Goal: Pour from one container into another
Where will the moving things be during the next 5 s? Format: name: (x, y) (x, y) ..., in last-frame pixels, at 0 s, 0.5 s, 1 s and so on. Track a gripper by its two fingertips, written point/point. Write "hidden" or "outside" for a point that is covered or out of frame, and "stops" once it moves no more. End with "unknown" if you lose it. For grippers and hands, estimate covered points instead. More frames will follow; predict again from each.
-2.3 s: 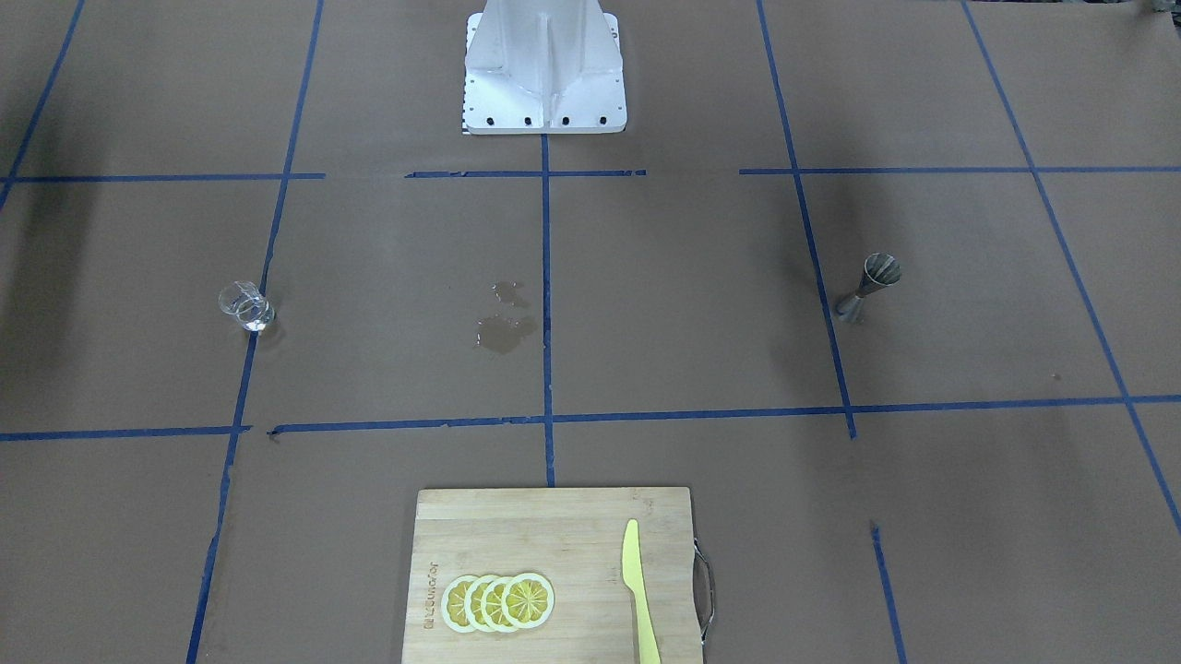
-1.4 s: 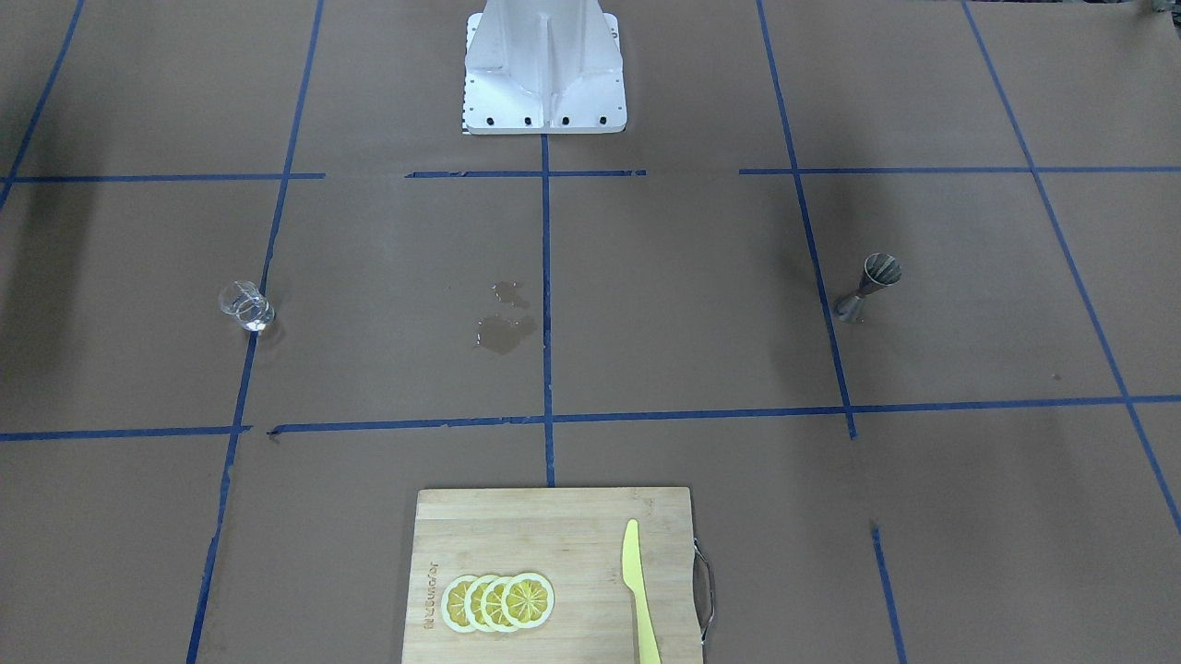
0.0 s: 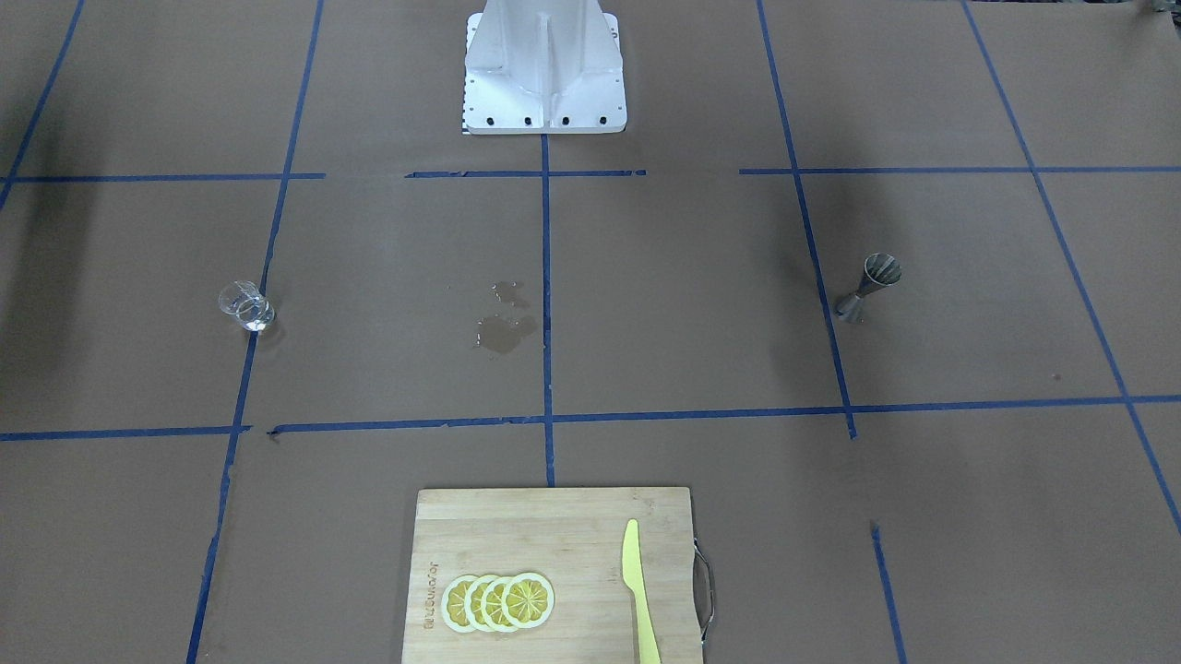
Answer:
robot's left gripper: outside outside (1114, 312)/(1044, 292) (1003, 274)/(942, 261) (972, 245)/(906, 235) (962, 235)/(894, 230) (946, 242)/(880, 241) (918, 249)/(854, 247) (910, 267)/(847, 268) (899, 283)/(839, 284) (890, 290)/(830, 290)

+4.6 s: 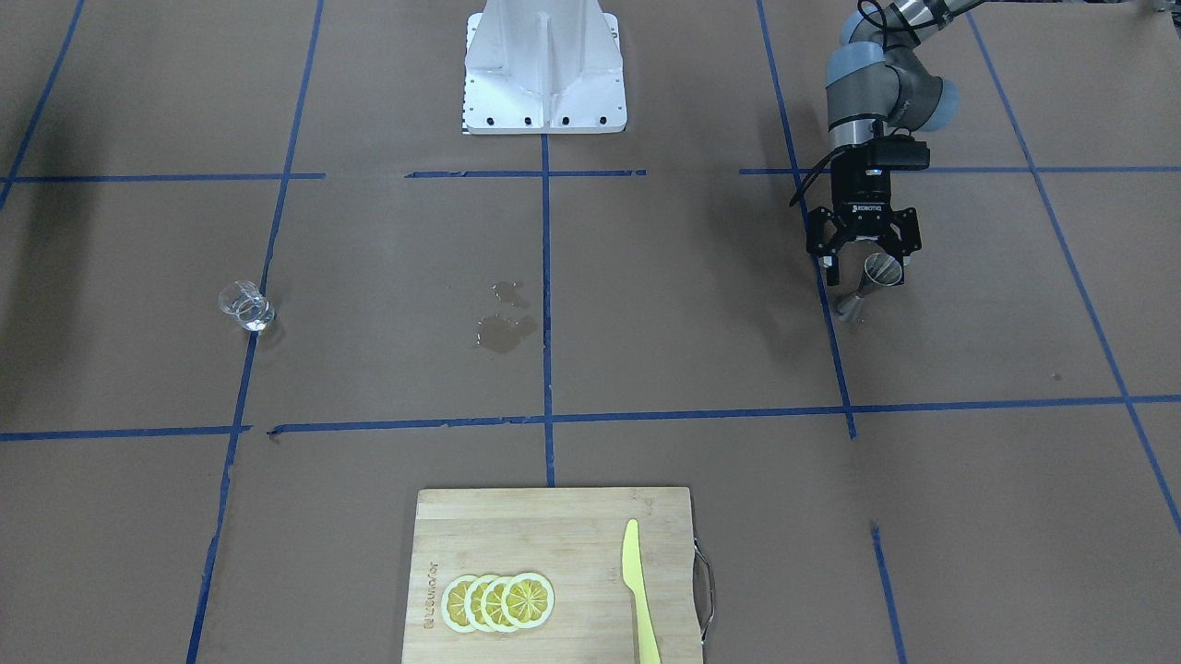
robot's left gripper: (896, 286)/(837, 287) (887, 291)/(828, 291) (881, 294)/(822, 294) (882, 299)/(823, 300) (880, 302)/(826, 303) (880, 305)/(832, 306) (879, 307)/(838, 308) (870, 310)/(852, 311) (873, 308)/(859, 308) (875, 301)/(861, 300) (878, 292)/(864, 290)

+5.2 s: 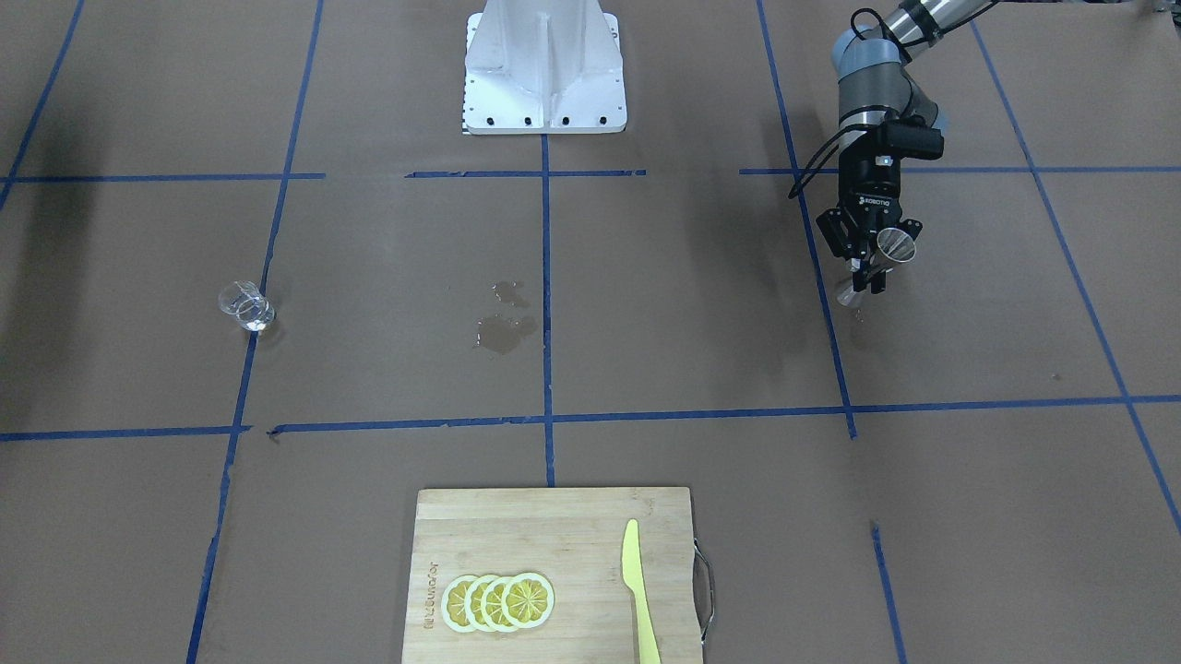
steel jigger: (877, 266) (878, 267) (875, 266) (870, 264) (856, 263) (846, 262) stops
robot's left gripper: (877, 293)/(863, 291) (882, 295)/(867, 294) (878, 293)/(863, 292) (872, 291)/(857, 290) (855, 290)/(839, 289) (848, 290)/(832, 289) stops
robot's right gripper: outside outside outside (39, 324)/outside (155, 302)/(77, 319) (231, 267)/(153, 279) (271, 243)/(195, 248) (282, 258)/(211, 260) (291, 275)/(221, 275) (286, 281)/(218, 280) (290, 288)/(223, 287)

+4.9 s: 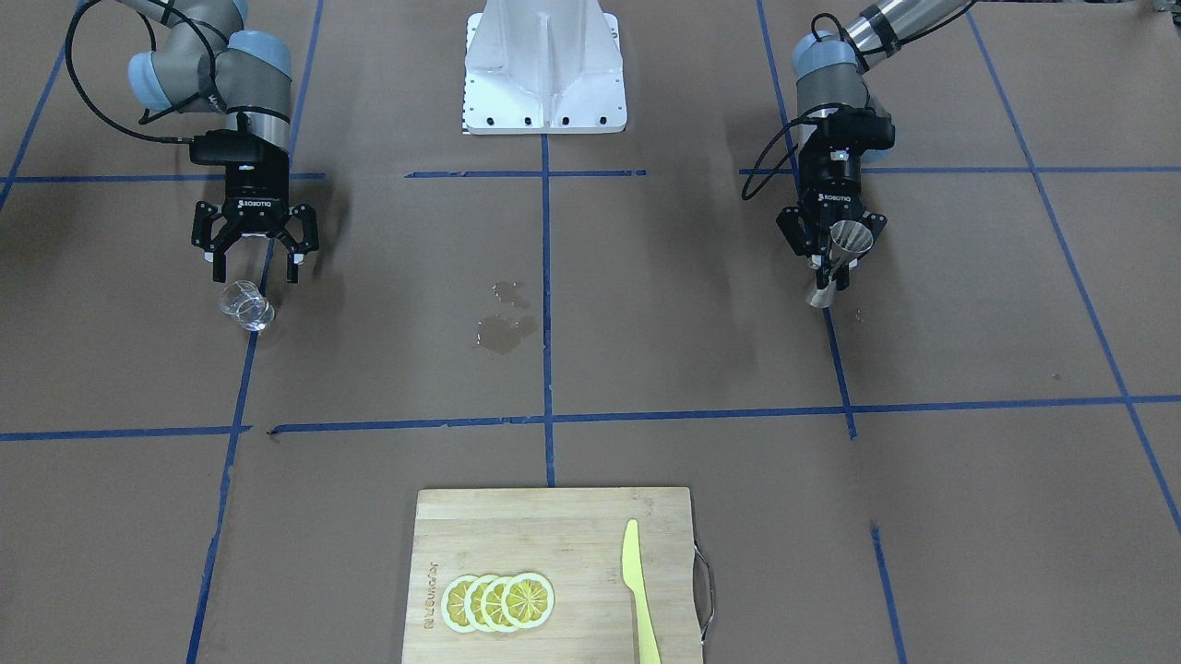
steel jigger: (841, 262) (841, 262) (841, 262) (841, 262) (841, 262) (841, 262) (841, 262) (841, 262) (841, 261) (801, 259) (733, 255)
small clear glass cup: (247, 306) (247, 306) (247, 306) (247, 306) (247, 306) (247, 306) (248, 305) (251, 303) (258, 300) (303, 291) (372, 274)
robot's left gripper: (842, 289)/(826, 288) (842, 289)/(826, 288) (843, 290)/(827, 289) (843, 290)/(827, 289) (843, 290)/(827, 289) (843, 290)/(827, 288) (843, 290)/(827, 289) (843, 289)/(827, 288) (843, 289)/(827, 288) (811, 290)/(795, 288) (736, 286)/(720, 283)
robot's right gripper: (288, 287)/(221, 286) (286, 298)/(218, 296) (288, 312)/(221, 309) (286, 319)/(219, 314) (281, 322)/(219, 318) (280, 324)/(220, 320) (278, 326)/(221, 322) (264, 331)/(228, 328) (267, 329)/(230, 326) (317, 319)/(278, 319) (396, 300)/(355, 303)

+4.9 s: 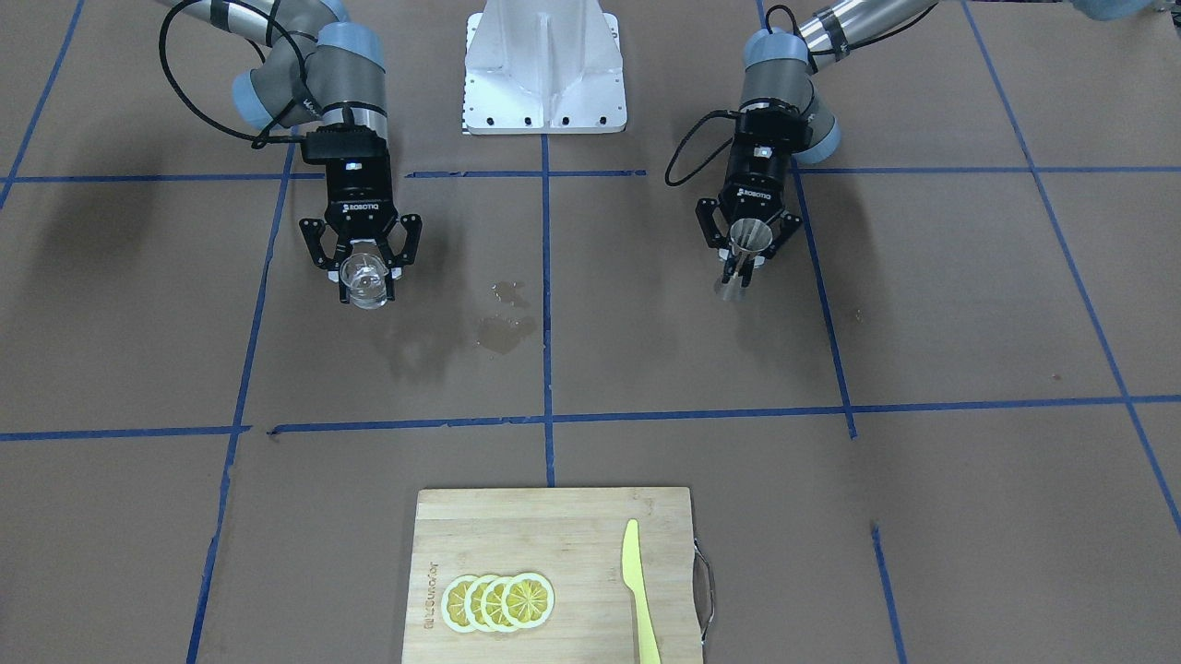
steel jigger: (742, 256) (681, 250) (621, 244) (588, 240) (568, 239) (555, 238) (545, 239) (538, 240) stops
small clear glass cup: (365, 278) (409, 249) (453, 220) (482, 202) (503, 190) (511, 188) (511, 190) (510, 191) (508, 190) stops
robot's left gripper: (745, 286)/(729, 283) (692, 292)/(677, 287) (613, 276)/(599, 269) (584, 270)/(572, 262) (562, 268)/(550, 259) (543, 269)/(531, 260) (535, 269)/(524, 260) stops
robot's right gripper: (388, 304)/(347, 306) (439, 272)/(397, 278) (483, 243)/(441, 251) (509, 220)/(467, 229) (532, 210)/(490, 217) (539, 211)/(498, 216) (536, 214)/(496, 218) (526, 219)/(488, 220) (522, 218)/(487, 217) (516, 218)/(483, 214) (510, 218)/(480, 212)

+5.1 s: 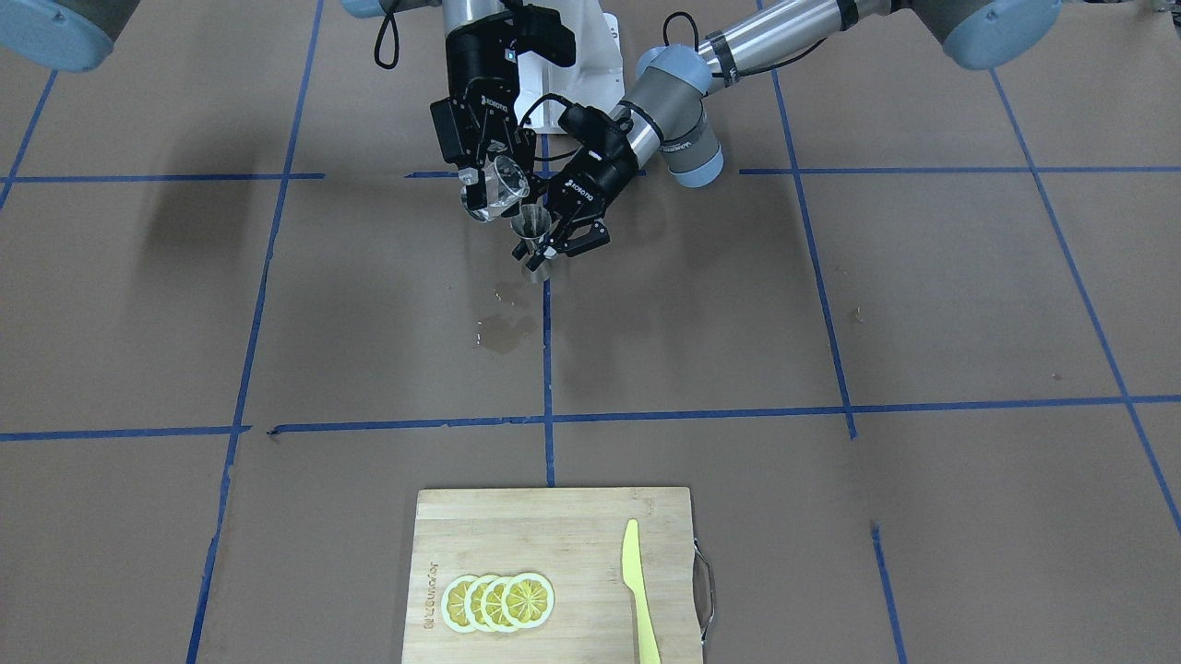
small clear glass cup: (498, 188) (495, 187) (492, 185) (490, 184) (489, 182) (487, 181) (487, 179) (486, 177) (485, 175) stops
robot's right gripper: (509, 218)/(480, 211) (506, 217)/(478, 209) (504, 214)/(478, 205) (501, 213)/(477, 201) (497, 211)/(476, 199) (496, 210)/(476, 197) stops

